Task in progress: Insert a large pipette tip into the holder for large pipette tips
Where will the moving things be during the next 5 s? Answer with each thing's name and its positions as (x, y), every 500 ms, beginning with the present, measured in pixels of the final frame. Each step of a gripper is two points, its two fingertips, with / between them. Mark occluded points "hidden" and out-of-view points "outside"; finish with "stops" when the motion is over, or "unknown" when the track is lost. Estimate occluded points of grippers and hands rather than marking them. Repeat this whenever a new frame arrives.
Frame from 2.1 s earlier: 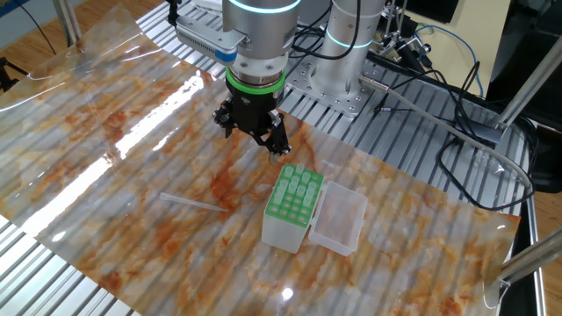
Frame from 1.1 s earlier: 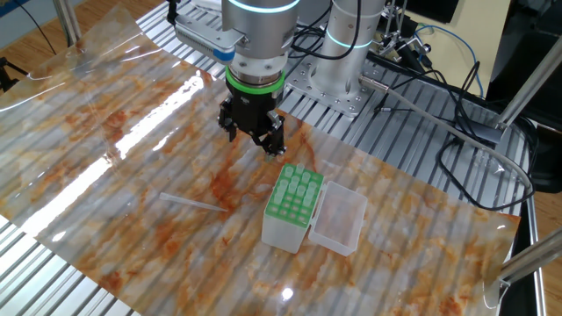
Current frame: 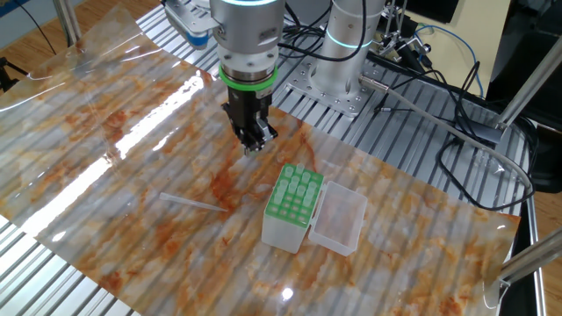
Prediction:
gripper: (249, 155)/(249, 155) (237, 159)/(237, 159) (224, 165)/(224, 165) (214, 171)/(214, 171) (201, 180)/(201, 180) (193, 188)/(193, 188) (189, 184)/(189, 184) (185, 180)/(185, 180) stops

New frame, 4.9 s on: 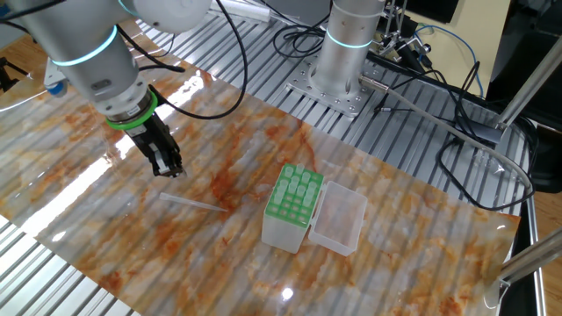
gripper: (182, 178)/(182, 178) (182, 179)/(182, 179) (176, 184)/(176, 184) (175, 186)/(175, 186) (176, 185)/(176, 185) (175, 186)/(175, 186) (176, 185)/(176, 185) (175, 186)/(175, 186) (177, 184)/(177, 184) (174, 186)/(174, 186) (177, 189)/(176, 182)

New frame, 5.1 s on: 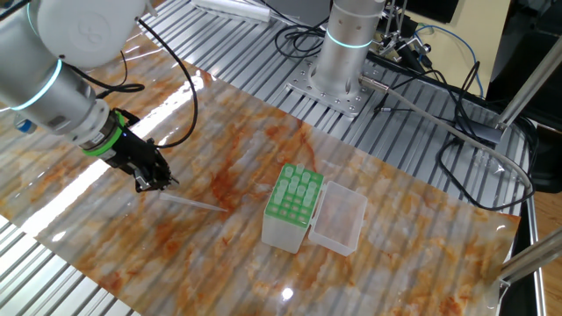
gripper: (176, 187)/(176, 186) (176, 186)/(176, 186) (176, 186)/(176, 186) (177, 187)/(177, 187) (170, 194)/(171, 187) (164, 194)/(166, 187) (164, 195)/(167, 188) (162, 200)/(165, 192) stops

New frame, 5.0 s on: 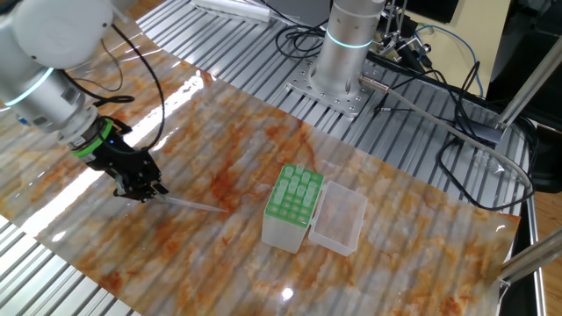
large translucent pipette tip: (191, 204) (190, 204) (190, 204) (190, 203) (190, 201) (191, 199) (190, 199) (186, 200) (186, 199) (189, 195) (193, 191)
gripper: (162, 201)/(164, 194) (163, 201)/(165, 194) (162, 202)/(164, 195) (163, 201)/(165, 194) (163, 200)/(164, 196) (163, 195)/(164, 192) (158, 194)/(159, 190) (154, 195)/(155, 191) (147, 194)/(148, 190) (153, 185)/(154, 181) (160, 178)/(161, 174)

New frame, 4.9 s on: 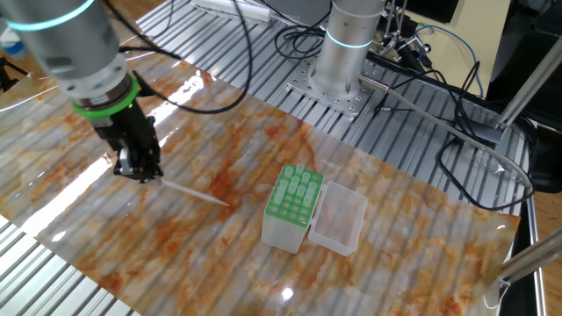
large translucent pipette tip: (191, 192) (199, 188) (207, 183) (214, 178) (216, 177) (218, 176) (217, 177) (220, 178) (223, 174) (240, 169) (248, 167)
gripper: (156, 182)/(157, 177) (165, 173)/(166, 169) (176, 165)/(177, 161) (181, 162)/(182, 157) (178, 164)/(180, 159) (182, 162)/(183, 157) (179, 164)/(180, 159) (183, 162)/(184, 157) (196, 153)/(197, 149) (208, 149)/(210, 144) (221, 145)/(223, 140)

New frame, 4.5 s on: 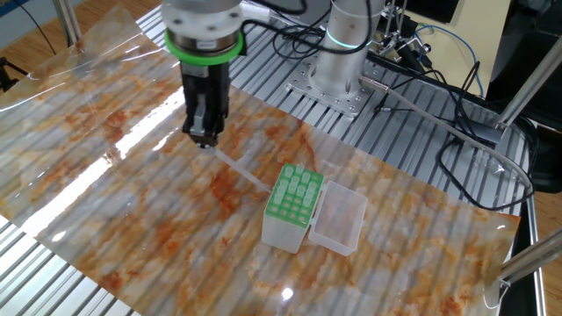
large translucent pipette tip: (240, 169) (248, 167) (256, 164) (256, 166) (257, 169) (257, 172) (258, 175) (260, 177) stops
gripper: (208, 149)/(210, 144) (221, 145)/(223, 140) (230, 142)/(231, 137) (233, 143)/(235, 139) (233, 146)/(235, 141) (235, 148)/(237, 144) (236, 152)/(238, 148) (239, 155)/(241, 151) (242, 157)/(244, 153) stops

